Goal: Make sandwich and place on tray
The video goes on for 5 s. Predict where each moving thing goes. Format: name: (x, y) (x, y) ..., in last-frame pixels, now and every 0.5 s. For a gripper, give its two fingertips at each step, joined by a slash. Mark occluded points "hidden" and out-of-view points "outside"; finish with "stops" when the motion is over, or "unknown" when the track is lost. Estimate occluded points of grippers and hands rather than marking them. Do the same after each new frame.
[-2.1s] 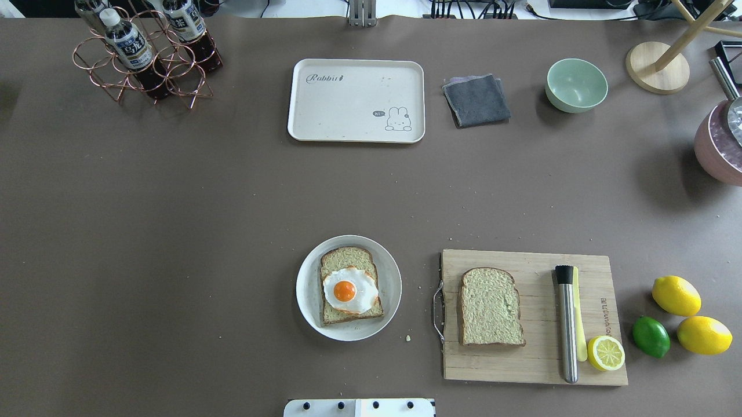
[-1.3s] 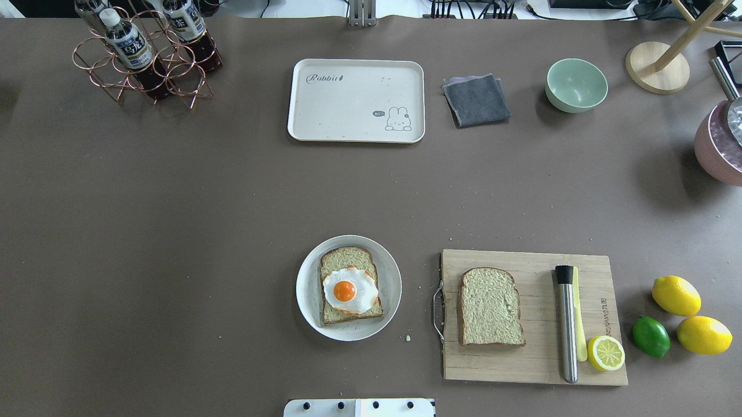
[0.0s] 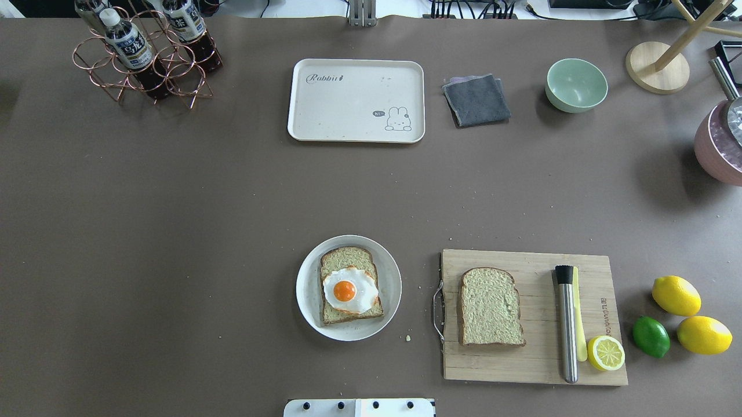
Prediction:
plain bread slice: (490, 307) (490, 307) (490, 307) (490, 307) (490, 307) (490, 307) (490, 307) (487, 305) (457, 291) (408, 277) (365, 285)
robot's right gripper: outside outside (665, 220)/(705, 221) (547, 256)/(588, 262) (511, 282)/(544, 287) (503, 298)/(532, 301) (501, 303)/(525, 305) (508, 304)/(511, 304) (486, 283)/(488, 283) (421, 265)/(423, 266) (376, 254)/(403, 265)

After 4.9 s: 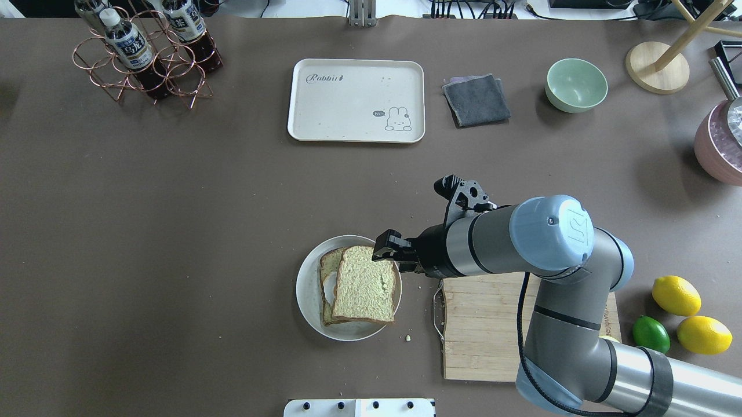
plain bread slice: (365, 285) (365, 285) (365, 285) (365, 285) (365, 285) (365, 285) (366, 283) (368, 270) (359, 190) (365, 119) (374, 88)
round white plate: (349, 287) (349, 287) (349, 287) (349, 287) (349, 287) (349, 287) (350, 285) (351, 271) (342, 193) (346, 123) (356, 92)
bread slice with fried egg: (350, 286) (350, 286) (350, 286) (350, 286) (350, 286) (350, 286) (351, 284) (353, 269) (342, 192) (347, 122) (356, 93)
robot's left gripper: outside outside (114, 197)/(157, 190) (235, 254)/(273, 250) (274, 276)/(304, 274) (286, 289)/(308, 288) (299, 293)/(311, 292) (302, 278)/(303, 278) (292, 201)/(293, 200) (301, 130)/(302, 130) (314, 109)/(315, 109)
robot's right gripper: (377, 257)/(399, 266) (401, 219)/(441, 238) (488, 183)/(526, 198) (600, 180)/(638, 187) (665, 191)/(702, 196) (681, 194)/(719, 198) (689, 199)/(727, 203) stops

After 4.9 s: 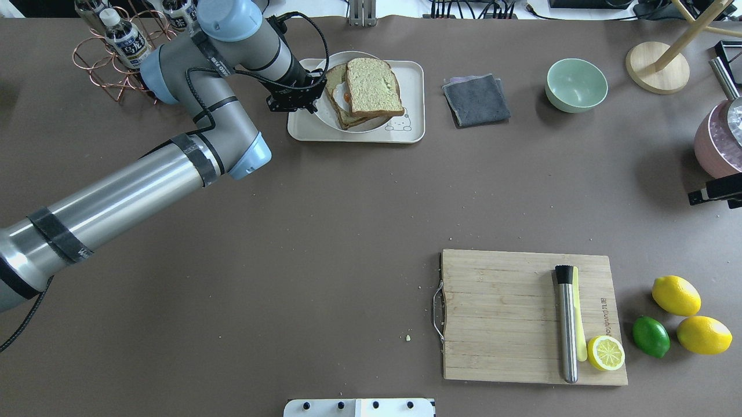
plain bread slice: (374, 88) (367, 88) (359, 88) stops
robot's left gripper: (314, 111)/(315, 110) (300, 108)/(318, 98) (235, 123)/(274, 110) (120, 112)/(168, 115) outside/(3, 130) outside outside outside stops
robot's right gripper: (694, 201)/(731, 203) (696, 202)/(733, 204) (703, 202)/(741, 205) (722, 203)/outside outside outside outside outside stops

